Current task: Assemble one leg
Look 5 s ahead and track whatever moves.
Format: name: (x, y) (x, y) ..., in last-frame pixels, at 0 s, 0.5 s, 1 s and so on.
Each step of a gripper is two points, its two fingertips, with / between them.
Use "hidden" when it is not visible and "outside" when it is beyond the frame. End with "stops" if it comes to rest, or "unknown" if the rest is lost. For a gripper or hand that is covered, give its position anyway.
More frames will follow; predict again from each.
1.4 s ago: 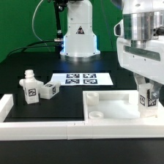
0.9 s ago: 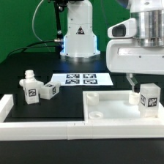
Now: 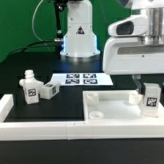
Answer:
gripper: (144, 94)/(161, 93) (142, 93)/(155, 95) (143, 92)/(153, 96) (147, 92)/(150, 96) (142, 89)/outside (135, 94)/outside (141, 96)/(160, 97) (143, 96)/(156, 98) (147, 95)/(151, 99) (143, 93)/(160, 98) (138, 94)/outside

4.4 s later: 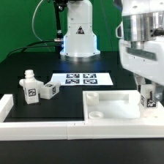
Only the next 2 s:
white square table leg: (150, 101) (150, 101) (150, 101) (139, 100) (128, 100)
white square tabletop: (124, 109) (124, 109) (124, 109) (115, 106) (106, 104)
gripper: (145, 93)/(154, 98) (139, 93)/outside (141, 95)/outside (137, 94)/(150, 97) (123, 93)/(135, 97)

